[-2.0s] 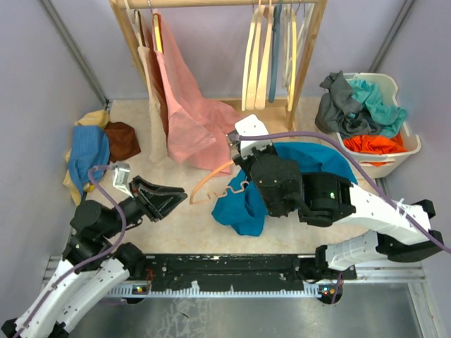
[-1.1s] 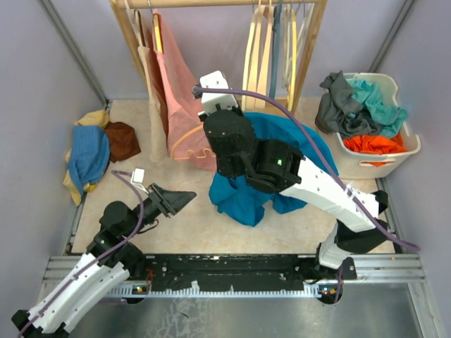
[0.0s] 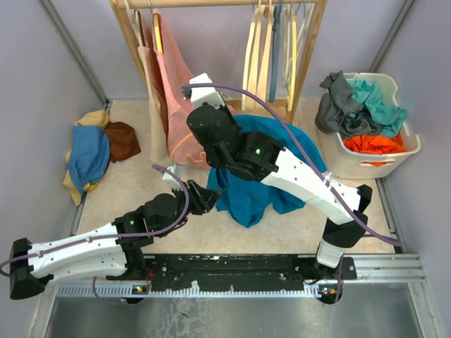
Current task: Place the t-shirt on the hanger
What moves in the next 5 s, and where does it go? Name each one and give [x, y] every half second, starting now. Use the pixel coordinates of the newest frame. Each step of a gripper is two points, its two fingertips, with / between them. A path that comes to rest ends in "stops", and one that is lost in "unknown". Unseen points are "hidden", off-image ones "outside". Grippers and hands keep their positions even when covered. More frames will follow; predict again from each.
teal t-shirt: [265, 167] [267, 168] [269, 169] [269, 169] [269, 170] [270, 171] [272, 175] [274, 178] [274, 178] [272, 180] [270, 181]
orange hanger: [228, 135] [233, 138] [236, 139] [236, 139] [238, 139] [244, 142] [255, 146] [263, 150] [261, 148] [263, 152] [266, 156]
robot's left gripper: [214, 191]/[221, 191] [216, 188]/[225, 188] [223, 188]/[232, 188] [220, 185]/[230, 184] [224, 185]/[226, 185] [216, 183]/[216, 183] [205, 185]/[205, 185] [201, 185]/[201, 185] [210, 188]/[210, 188] [204, 186]/[204, 186] [195, 184]/[195, 184]
robot's right gripper: [221, 110]/[221, 110] [235, 110]/[235, 110] [234, 111]/[234, 111] [233, 112]/[233, 112] [235, 111]/[235, 111] [242, 115]/[242, 115] [261, 119]/[261, 119] [270, 123]/[270, 123] [265, 120]/[265, 120] [271, 125]/[271, 125] [268, 129]/[268, 129]

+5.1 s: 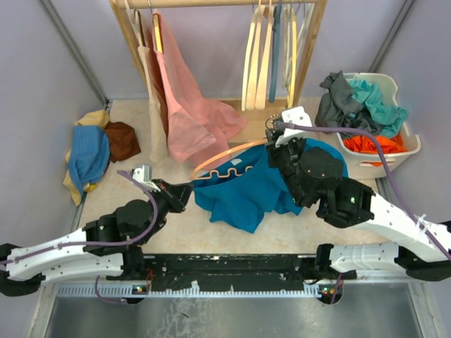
teal t-shirt: [269, 182] [268, 181] [264, 178] [260, 179] [254, 185] [258, 191] [264, 192] stops
orange hanger: [267, 156] [266, 159] [260, 157] [255, 157] [253, 166] [259, 173] [265, 174] [267, 174] [268, 174] [268, 175] [264, 174]
robot's left gripper: [193, 183]/[193, 183] [186, 179]/[186, 179] [205, 163]/[205, 163] [220, 155]/[222, 156] [220, 153]/[226, 156] [192, 163]/[200, 166] [192, 190]/[200, 195] [192, 201]/[202, 206] [199, 201]/[203, 203] [203, 200]/[204, 200] [214, 192]/[214, 192]
robot's right gripper: [269, 128]/[269, 128] [266, 131]/[266, 131] [249, 133]/[249, 133] [247, 130]/[247, 130] [242, 140]/[242, 140] [255, 145]/[255, 145] [265, 146]/[265, 146] [265, 147]/[265, 147] [264, 148]/[264, 148] [264, 148]/[264, 148] [260, 149]/[260, 149]

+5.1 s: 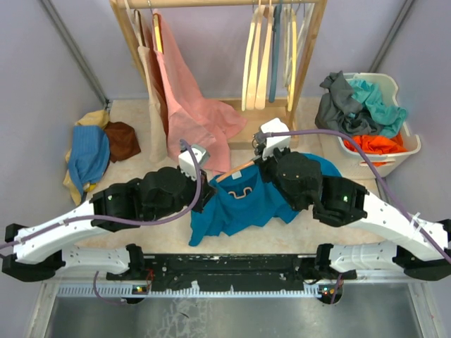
teal t-shirt: [262, 194] [256, 196] [254, 200] [255, 205] [254, 210] [254, 213] [253, 214] [252, 214] [250, 214] stops
orange hanger: [262, 174] [258, 176] [257, 181] [258, 188] [259, 194] [262, 200] [260, 203] stops
robot's left gripper: [217, 189]/[218, 189] [218, 180]/[219, 181] [217, 179]/[220, 181] [221, 184]/[224, 186] [217, 190]/[221, 193] [198, 201]/[205, 206] [192, 203]/[203, 212] [201, 213]/[206, 218] [209, 215]/[213, 219] [215, 213]/[219, 217] [223, 215]/[225, 217]
robot's right gripper: [257, 149]/[257, 149] [253, 151]/[253, 151] [251, 158]/[251, 158] [252, 165]/[252, 165] [254, 175]/[254, 175] [258, 180]/[258, 180] [255, 183]/[255, 183] [253, 185]/[253, 185] [253, 184]/[253, 184] [253, 183]/[253, 183] [256, 180]/[256, 180]

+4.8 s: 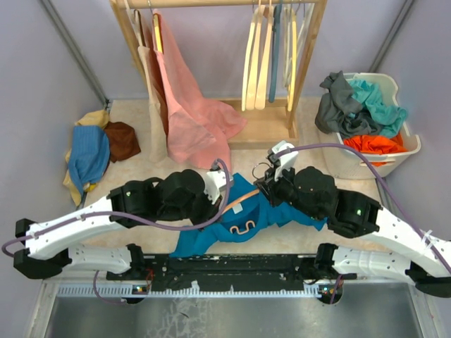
teal t-shirt: [248, 215] [249, 215] [250, 216] [249, 215] [247, 213] [246, 211] [244, 208] [243, 206] [241, 204] [240, 202] [238, 200]
orange hanger: [259, 204] [260, 204] [261, 203] [259, 201] [257, 198] [254, 195] [252, 192] [249, 189] [247, 186] [244, 184] [241, 181]
robot's left gripper: [222, 216]/[222, 216] [225, 209]/[229, 214] [233, 211]/[234, 212] [225, 203]/[227, 205] [215, 198]/[217, 200] [205, 194]/[207, 196] [203, 195]/[205, 197] [200, 195]/[202, 197] [199, 195]/[201, 197] [196, 194]/[198, 197] [201, 195]/[203, 197]
robot's right gripper: [255, 181]/[255, 181] [257, 180]/[257, 180] [257, 179]/[257, 179] [250, 178]/[257, 173] [269, 173]/[287, 166] [294, 180]/[313, 178] [291, 175]/[306, 173] [301, 167]/[301, 167] [311, 163]/[311, 163] [313, 163]/[313, 163] [291, 152]/[301, 150]

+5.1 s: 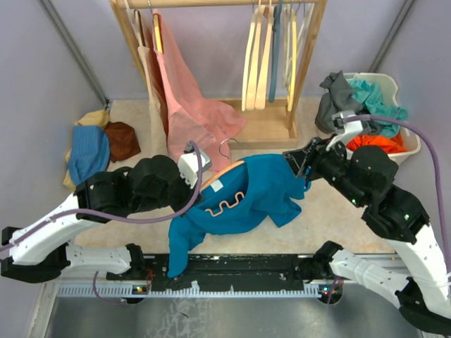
teal t-shirt: [238, 199] [239, 197] [240, 194] [241, 192] [242, 189] [243, 187] [244, 184] [245, 182] [246, 179] [247, 177] [248, 174]
orange hanger: [241, 180] [244, 176] [246, 173] [249, 169] [251, 165] [254, 161] [256, 157] [259, 154] [261, 150] [264, 146] [267, 142]
robot's left gripper: [202, 195]/[204, 197] [210, 196]/[212, 198] [212, 195]/[214, 197] [212, 194]/[214, 196] [211, 190]/[213, 192] [204, 172]/[212, 180] [184, 164]/[192, 173] [191, 159]/[200, 170] [204, 158]/[208, 164] [218, 153]/[222, 159] [225, 144]/[235, 156]
robot's right gripper: [283, 151]/[293, 149] [249, 152]/[258, 148] [232, 153]/[244, 148] [220, 147]/[228, 143] [222, 139]/[222, 139] [223, 137]/[223, 137] [241, 110]/[241, 110] [254, 97]/[254, 97] [259, 92]/[259, 92] [256, 96]/[256, 96] [256, 98]/[256, 98]

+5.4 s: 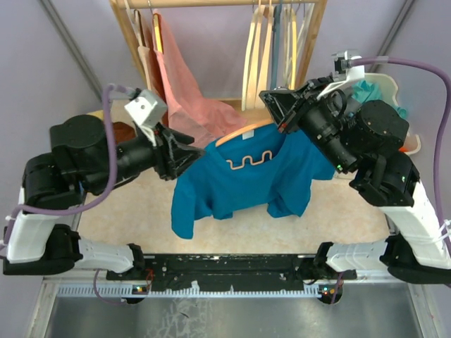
teal t-shirt: [249, 173] [250, 174] [251, 176] [253, 178] [254, 180] [255, 181] [256, 183] [257, 185] [259, 187] [260, 188] [261, 190]
orange hanger: [268, 139] [270, 142] [271, 145] [273, 148] [274, 151] [275, 154] [277, 156] [278, 159] [279, 162] [281, 165] [282, 168]
robot's left gripper: [195, 139]/[206, 150] [201, 145]/[213, 152] [205, 141]/[220, 146] [209, 136]/[225, 139] [218, 137]/[218, 137] [221, 148]/[221, 148] [232, 141]/[232, 141] [251, 135]/[251, 135] [248, 138]/[259, 144] [241, 128]/[253, 138] [230, 141]/[244, 154]
robot's right gripper: [263, 91]/[263, 91] [256, 81]/[256, 81] [253, 81]/[253, 81] [259, 85]/[259, 85] [265, 85]/[265, 85] [266, 85]/[266, 85] [263, 87]/[263, 87] [262, 86]/[262, 86] [274, 95]/[274, 95] [282, 111]/[282, 111] [302, 124]/[302, 124]

